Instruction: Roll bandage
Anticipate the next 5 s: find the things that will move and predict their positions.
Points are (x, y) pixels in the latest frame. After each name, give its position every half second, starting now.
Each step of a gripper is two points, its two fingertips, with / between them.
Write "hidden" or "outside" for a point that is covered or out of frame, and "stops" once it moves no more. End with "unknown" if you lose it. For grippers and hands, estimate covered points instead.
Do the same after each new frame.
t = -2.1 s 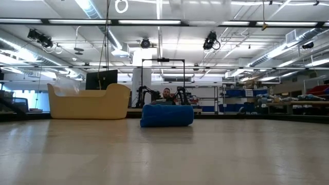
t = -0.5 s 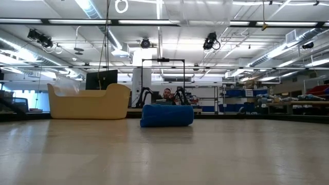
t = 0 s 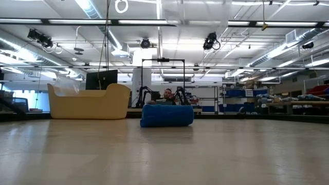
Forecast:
blue rolled cloth: (167, 116) (167, 116) (167, 116) (167, 116) (167, 116) (167, 116) (167, 116) (171, 110) (179, 100) (187, 90) (194, 89)
clear plastic zip bag: (195, 3) (194, 3) (184, 2) (194, 6) (195, 31) (179, 41) (164, 51) (156, 56) (155, 57) stops
robot's left gripper: outside outside outside outside outside (160, 17)/(160, 17) (151, 21)/(151, 21) (151, 25)/(151, 25) (151, 25)/(151, 25) (150, 26)/(150, 26) (149, 28)/(149, 28)
robot's right gripper: outside outside outside outside (226, 7)/(225, 9) outside/(230, 3) (215, 52)/(205, 56) (184, 104)/(181, 101) (171, 119)/(170, 113) (177, 107)/(177, 107) (199, 95)/(198, 95)

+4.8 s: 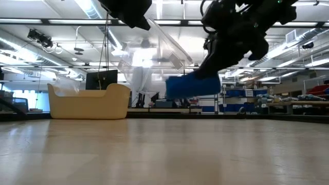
blue rolled cloth: (193, 85) (194, 97) (195, 110) (200, 112) (209, 17) (204, 34) (204, 31) (207, 28) (208, 28) (202, 32) (197, 35)
clear plastic zip bag: (153, 58) (154, 58) (154, 59) (156, 60) (167, 63) (156, 54) (155, 44) (159, 40) (165, 41) (167, 38) (168, 35)
robot's left gripper: (149, 28)/(149, 28) (150, 29)/(150, 29) (150, 28)/(150, 28) (152, 30)/(152, 30) (158, 29)/(159, 29) (164, 22)/(164, 22) (165, 19)/(165, 19) (175, 14)/(175, 14) (178, 16)/(179, 16) (183, 16)/(183, 16) (184, 13)/(185, 13)
robot's right gripper: (196, 78)/(196, 78) (200, 114)/(198, 112) (203, 120)/(199, 116) (208, 118)/(207, 117) (215, 25)/(215, 25) (210, 40)/(210, 39) (211, 34)/(211, 34) (211, 35)/(211, 34) (215, 36)/(215, 35) (214, 46)/(214, 45) (205, 41)/(205, 41)

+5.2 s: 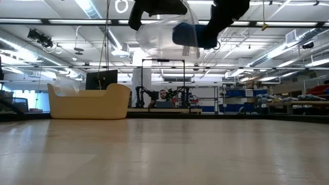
blue rolled cloth: (195, 36) (214, 21) (211, 10) (198, 3) (192, 2) (208, 4) (225, 6) (211, 20) (212, 50) (200, 64) (202, 59)
clear plastic zip bag: (169, 33) (198, 30) (200, 25) (189, 3) (188, 2) (203, 4) (218, 5) (211, 11) (206, 30) (190, 36) (191, 34)
robot's left gripper: (186, 12)/(186, 12) (195, 6)/(195, 6) outside outside outside outside outside outside outside outside outside
robot's right gripper: (201, 42)/(201, 42) (209, 21)/(206, 23) outside outside outside outside outside outside outside outside outside

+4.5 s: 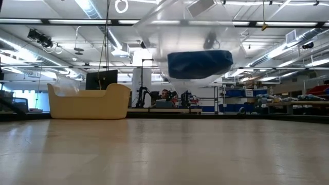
blue rolled cloth: (200, 64) (202, 59) (205, 54) (222, 55) (217, 53) (215, 51) (208, 52) (217, 55) (231, 48) (228, 49) (223, 51)
clear plastic zip bag: (190, 36) (191, 34) (193, 32) (207, 34) (205, 33) (198, 29) (193, 30) (202, 32) (215, 32) (214, 32) (208, 31)
robot's left gripper: outside outside outside outside outside outside outside outside outside outside (159, 14)/(159, 14)

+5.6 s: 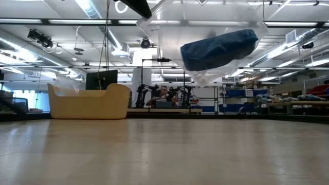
blue rolled cloth: (219, 50) (219, 48) (218, 45) (167, 55) (116, 65) (90, 77) (87, 92) (86, 99) (85, 101) (84, 102) hidden
clear plastic zip bag: (204, 29) (207, 28) (209, 28) (161, 40) (113, 53) (89, 67) (85, 81) (84, 88) (81, 91) (79, 94) (78, 98)
robot's left gripper: (148, 19)/(148, 19) (164, 7)/(167, 1) (179, 12)/(179, 12) (140, 28)/(140, 28) (105, 35)/(106, 35) (88, 48)/(88, 48) (85, 67)/(85, 68) (80, 74)/(80, 74) (78, 74)/(78, 74) (75, 86)/(75, 86) (77, 87)/(78, 87)
robot's right gripper: outside outside outside (205, 7)/(204, 9) (204, 10)/(203, 11) (195, 26)/(194, 28) (188, 25)/(188, 25) (164, 55)/(164, 55) (155, 67)/(155, 67) stops

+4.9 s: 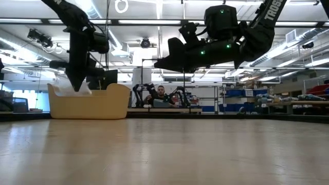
robot's left gripper: (76, 91)/(77, 92) (78, 66)/(82, 68) (102, 54)/(104, 53) (135, 10)/(135, 9) (116, 24)/(116, 24) (96, 27)/(96, 27) (93, 32)/(93, 32) (94, 39)/(93, 39) (87, 41)/(87, 41) (90, 54)/(90, 54) (90, 55)/(90, 54)
robot's right gripper: (155, 66)/(155, 66) (154, 65)/(155, 65) (152, 67)/(152, 67) (162, 61)/(162, 61) (209, 55)/(209, 55) (235, 50)/(235, 50) (247, 40)/(247, 40) (259, 40)/(259, 40) (261, 39)/(261, 39) (262, 45)/(262, 45) (260, 49)/(260, 49)

